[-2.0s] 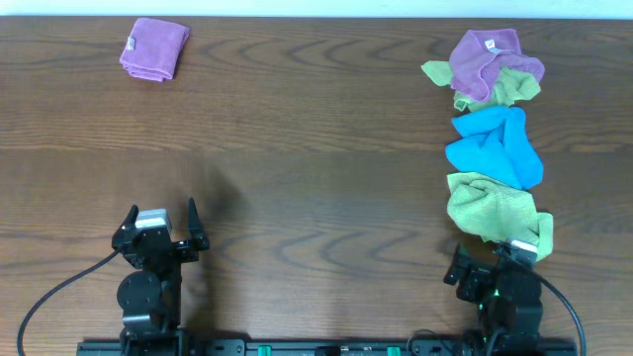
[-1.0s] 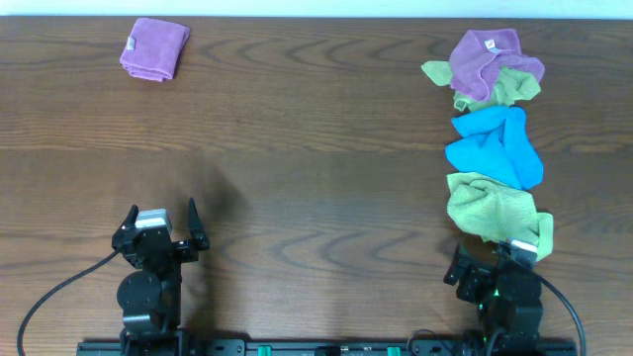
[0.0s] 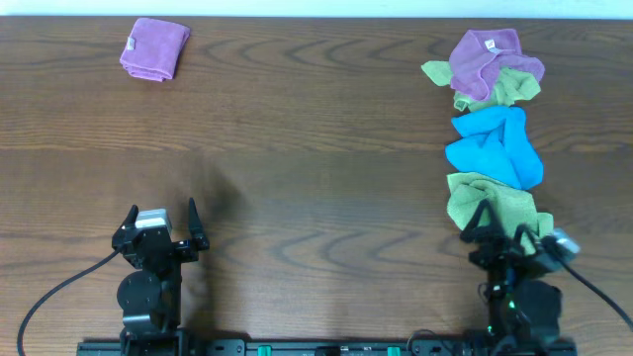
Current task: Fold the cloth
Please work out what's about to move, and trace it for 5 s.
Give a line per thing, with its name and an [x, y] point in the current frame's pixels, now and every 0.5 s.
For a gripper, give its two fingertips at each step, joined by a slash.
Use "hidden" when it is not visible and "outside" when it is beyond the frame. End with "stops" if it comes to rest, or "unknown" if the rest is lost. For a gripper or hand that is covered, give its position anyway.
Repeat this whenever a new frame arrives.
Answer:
light green cloth: [497, 212] [497, 212] [497, 212] [499, 210] [442, 88] [351, 136] [332, 232] [279, 163] [268, 161] stops
robot's right gripper: [490, 196]/[523, 219] [479, 207]/[507, 241] [467, 220]/[511, 250] [500, 222]/[500, 222] [452, 59]/[452, 59] [352, 112]/[352, 112] [332, 220]/[332, 220] [270, 143]/[303, 110] [304, 181]/[333, 152] [299, 159]/[320, 146] [299, 155]/[312, 152]

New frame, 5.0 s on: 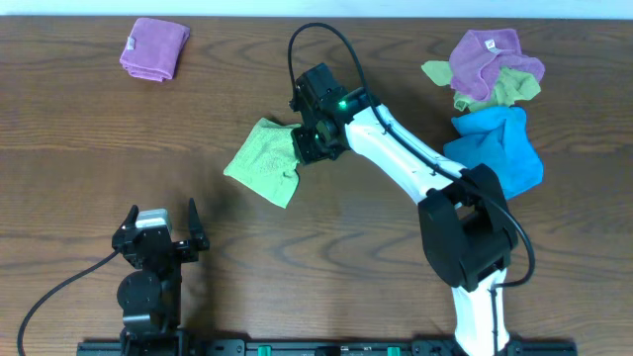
light green cloth: [268, 161] [293, 136] [317, 111] [320, 102] [291, 119] [273, 129] [269, 132] [269, 132] [269, 132] [272, 130] [328, 114]
robot's right gripper: [299, 155]/[312, 152] [310, 127]/[310, 127] [305, 49]/[305, 49] [410, 50]/[410, 50] [278, 129]/[307, 97] [286, 142]/[312, 120] [299, 128]/[324, 112] [315, 115]/[336, 106] [316, 121]/[333, 114] [321, 118]/[321, 118] [349, 68]/[349, 68]

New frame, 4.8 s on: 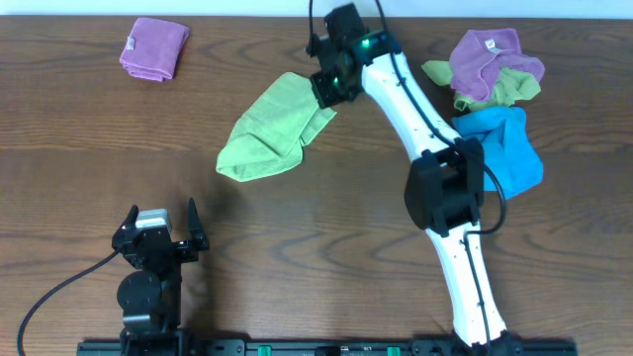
light green cloth: [276, 128] [405, 93] [380, 108] [328, 127] [328, 127] [328, 127] [328, 127] [331, 133] stops
robot's right gripper: [322, 95]/[322, 95] [436, 39]/[436, 39] [330, 100]/[339, 93] [328, 143]/[358, 116] [366, 167]/[393, 163] [373, 159]/[383, 159] [374, 148]/[374, 148] [387, 180]/[387, 180] [386, 197]/[386, 197] [406, 172]/[406, 172] [374, 165]/[395, 164]

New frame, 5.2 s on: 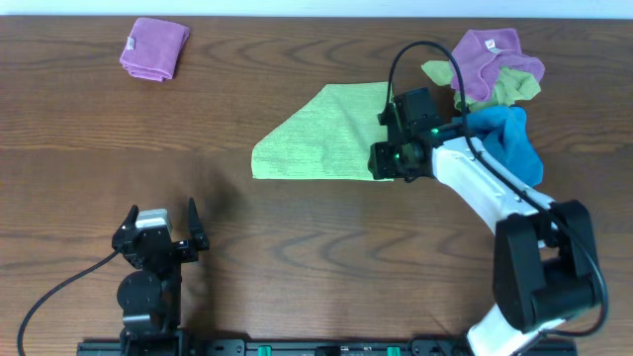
light green cloth: [333, 137] [333, 137] [330, 137] [356, 135] [427, 206] [389, 181] [378, 176] [367, 170] [360, 167] stops
robot's right gripper: [370, 167]/[388, 166] [370, 175]/[383, 173] [381, 178]/[381, 178] [399, 105]/[399, 105] [456, 151]/[456, 151] [430, 160]/[430, 160] [438, 182]/[438, 182] [312, 107]/[351, 86] [367, 166]/[398, 149] [356, 176]/[376, 157] [363, 178]/[372, 168]

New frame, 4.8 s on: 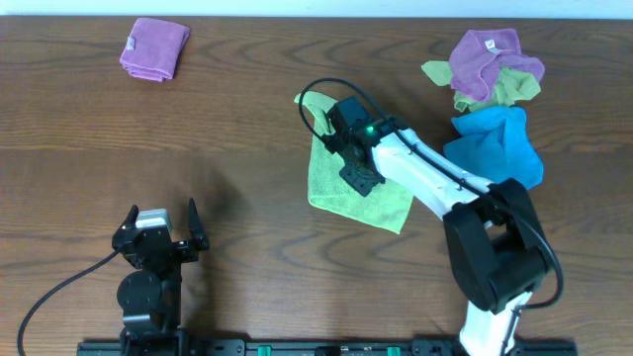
light green cloth: [360, 167] [360, 167] [372, 164] [380, 161] stops
robot's left gripper: [138, 207]/[191, 200] [138, 207]/[191, 200] [138, 207]/[191, 200] [138, 207]/[191, 200] [138, 207]/[191, 200] [138, 207]/[191, 200] [143, 204]/[195, 200] [196, 187]/[245, 212] [227, 184]/[269, 213] [271, 133]/[312, 153] [315, 125]/[350, 154]
robot's right gripper: [361, 184]/[377, 167] [372, 163]/[372, 163] [439, 129]/[478, 127] [371, 144]/[389, 138] [355, 170]/[366, 165] [351, 176]/[372, 168] [414, 239]/[444, 225] [433, 266]/[469, 249] [434, 234]/[481, 217] [444, 215]/[495, 201] [463, 200]/[463, 200]

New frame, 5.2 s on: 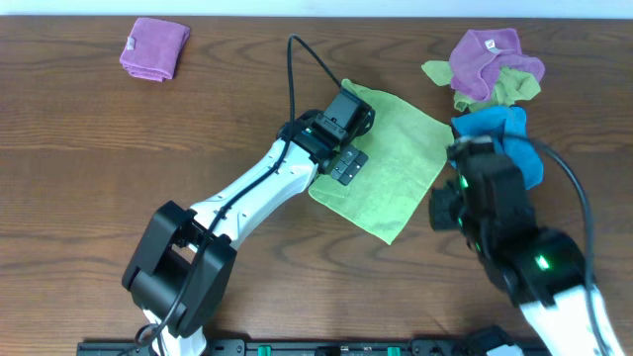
light green cloth: [380, 161] [380, 161] [380, 161] [380, 161] [380, 161] [378, 160] [375, 157] [371, 154] stops
robot's left gripper: [313, 131]/[349, 161] [312, 149]/[351, 173] [317, 158]/[353, 182] [314, 156]/[349, 180] [323, 166]/[357, 193] [320, 168]/[353, 196] [303, 153]/[333, 179] [283, 142]/[312, 162] [254, 136]/[286, 151] [254, 148]/[278, 157] [276, 156]/[277, 156]
robot's right gripper: [445, 181]/[445, 181] [433, 156]/[433, 156] [423, 160]/[423, 160] [420, 160]/[420, 160] [424, 156]/[424, 156] [422, 164]/[422, 164] [422, 165]/[422, 165] [422, 165]/[422, 165] [421, 166]/[421, 166] [433, 127]/[433, 127] [445, 131]/[445, 131]

